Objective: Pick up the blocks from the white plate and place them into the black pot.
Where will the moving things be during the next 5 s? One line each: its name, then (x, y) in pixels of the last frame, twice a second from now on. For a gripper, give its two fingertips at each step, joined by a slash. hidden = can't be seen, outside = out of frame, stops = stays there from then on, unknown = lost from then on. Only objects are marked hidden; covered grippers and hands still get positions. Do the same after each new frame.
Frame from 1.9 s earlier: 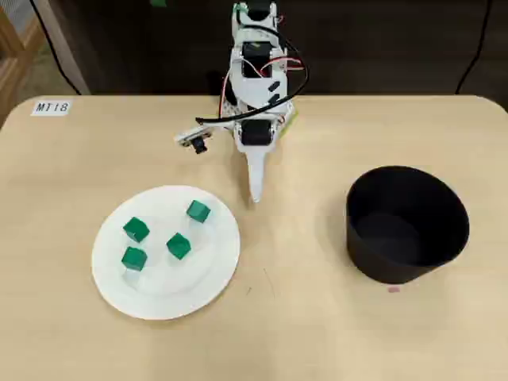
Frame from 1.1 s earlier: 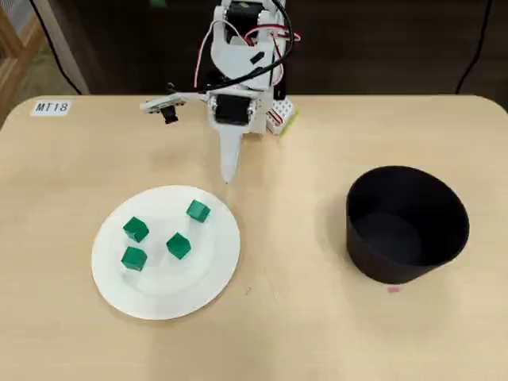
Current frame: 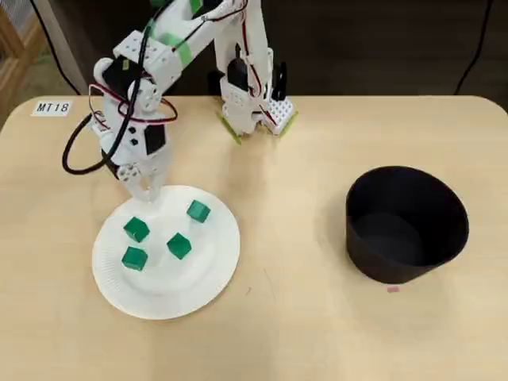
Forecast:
green cube: (136, 229) (136, 229) (136, 229) (136, 229) (199, 221) (302, 206) (406, 191) (401, 207) (396, 223) stops
gripper: (151, 200)/(151, 200) (147, 204)/(112, 224) (145, 212)/(110, 241) (153, 218)/(130, 240) (133, 234)/(123, 242) (201, 200)/(193, 203) (404, 198)/(414, 199) (419, 209)/(432, 211) (389, 197)/(391, 197) (192, 194)/(192, 194) (146, 210)/(146, 210)

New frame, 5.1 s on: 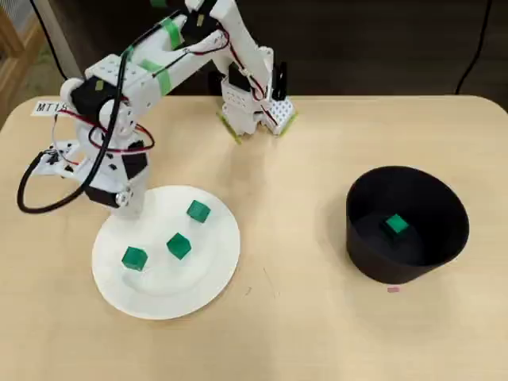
green cube: (134, 259) (134, 259) (134, 259) (135, 258) (140, 249) (154, 223) (323, 194) (410, 196) (418, 217) (406, 241) (404, 238)
gripper: (137, 216)/(137, 216) (136, 233)/(125, 254) (143, 240)/(123, 278) (146, 242)/(127, 279) (140, 247)/(134, 258) (126, 234)/(116, 244) (353, 191)/(360, 194) (415, 194)/(427, 196) (412, 211)/(435, 216) (396, 211)/(396, 211) (243, 231)/(243, 231)

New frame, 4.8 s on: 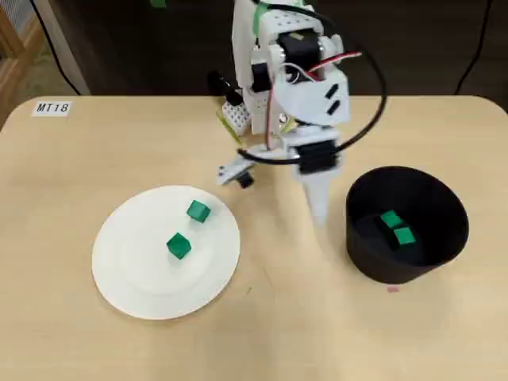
green cube: (179, 246) (179, 246) (179, 246) (179, 246) (179, 246) (179, 246) (179, 246) (181, 244) (199, 220) (334, 192) (409, 197)
gripper: (312, 227)/(312, 227) (202, 228)/(202, 228) (180, 215)/(180, 215) (183, 197)/(183, 197) (181, 207)/(164, 233) (192, 219)/(169, 252) (188, 226)/(166, 254) (186, 235)/(178, 245) (158, 238)/(148, 247) (332, 199)/(336, 201) (419, 200)/(430, 199)

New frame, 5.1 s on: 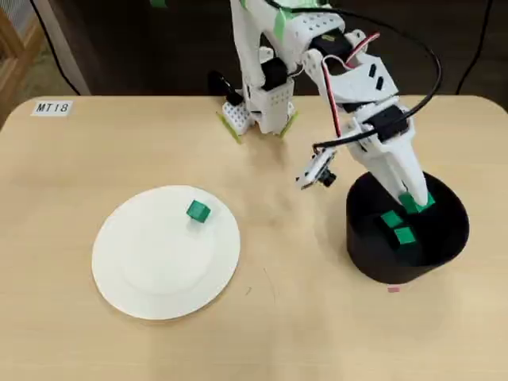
green cube: (417, 200) (407, 206) (408, 256) stops
green cube: (198, 211) (198, 211) (198, 211) (198, 211) (198, 211) (198, 211) (197, 212) (188, 217) (180, 223) (221, 214) (295, 197)
gripper: (414, 206)/(424, 205) (403, 211)/(418, 211) (363, 211)/(363, 211) (222, 206)/(222, 206) (199, 200)/(199, 200) (202, 197)/(202, 197) (205, 194)/(185, 216) (204, 202)/(186, 223) (199, 210)/(191, 219) (186, 229)/(176, 231) (387, 159)/(392, 148)

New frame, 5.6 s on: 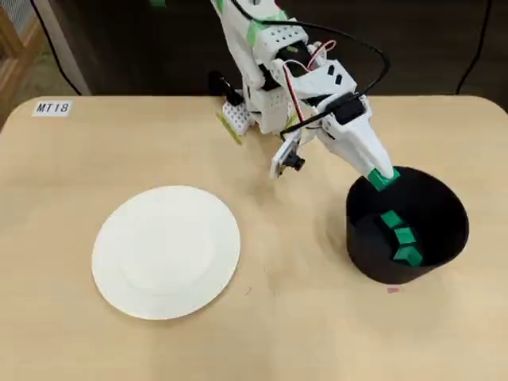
green cube: (383, 176) (392, 186) (400, 196) (400, 211) (389, 232) (380, 248) stops
gripper: (385, 184)/(390, 180) (390, 174)/(395, 168) (400, 187)/(408, 182) (389, 195)/(403, 189) (283, 200)/(283, 200) (286, 187)/(286, 187) (281, 197)/(281, 197) stops

